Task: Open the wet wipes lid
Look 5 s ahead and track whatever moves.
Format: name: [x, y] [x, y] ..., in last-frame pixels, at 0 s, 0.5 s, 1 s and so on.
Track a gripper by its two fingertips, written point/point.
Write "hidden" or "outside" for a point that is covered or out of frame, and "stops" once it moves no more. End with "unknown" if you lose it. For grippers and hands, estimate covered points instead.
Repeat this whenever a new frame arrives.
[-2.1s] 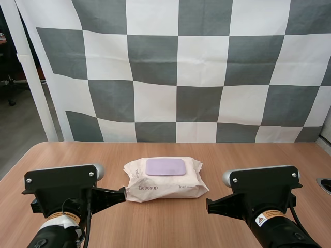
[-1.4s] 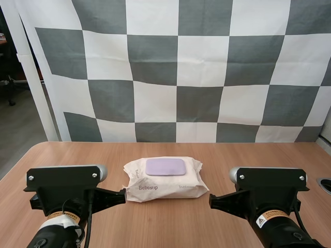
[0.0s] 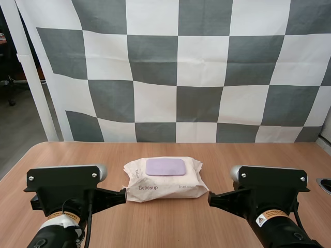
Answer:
robot's left gripper: [93, 175]/[93, 175] [76, 130]/[76, 130] [71, 132]/[71, 132] [94, 147]/[94, 147] [111, 156]/[115, 158] [119, 158]/[138, 176] [128, 175]/[146, 191] [144, 182]/[150, 190] [147, 184]/[151, 189] [150, 185]/[153, 190] [150, 185]/[153, 190]
robot's right gripper: [240, 183]/[240, 183] [247, 154]/[247, 154] [256, 135]/[256, 135] [248, 144]/[248, 144] [230, 163]/[231, 162] [217, 154]/[241, 134] [217, 154]/[240, 132] [206, 161]/[227, 139] [186, 171]/[202, 148] [177, 181]/[187, 159] [171, 181]/[180, 158]

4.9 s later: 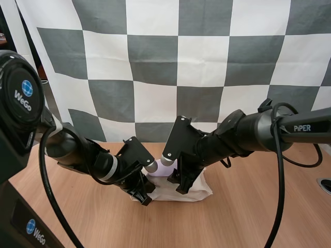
purple wipes lid: [168, 168] [168, 167] [168, 166] [167, 161] [166, 153] [164, 150] [164, 154] stops
robot's left gripper: [150, 185]/[153, 190] [150, 186]/[153, 190] [150, 186]/[152, 190] [150, 187]/[152, 191] [151, 188]/[152, 191] [151, 188]/[152, 191] [151, 188]/[152, 191] [151, 188]/[152, 191] [149, 180]/[159, 200] [158, 148]/[167, 175] [140, 114]/[140, 114]
robot's right gripper: [171, 180]/[179, 157] [172, 180]/[178, 164] [171, 174]/[173, 168] [173, 169]/[174, 165] [171, 148]/[171, 147] [168, 140]/[168, 139] [167, 151]/[167, 151] [169, 140]/[169, 140] [174, 106]/[174, 106] [206, 83]/[206, 83] [233, 72]/[233, 72]

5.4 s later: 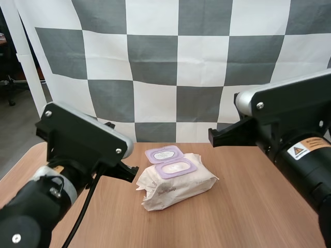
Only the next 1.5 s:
robot's left gripper: [111, 126]/[111, 126] [96, 152]/[96, 152] [101, 173]/[101, 173] [100, 176]/[100, 176]
robot's right gripper: [239, 98]/[239, 98] [237, 147]/[237, 147] [230, 176]/[230, 176] [231, 186]/[231, 186]

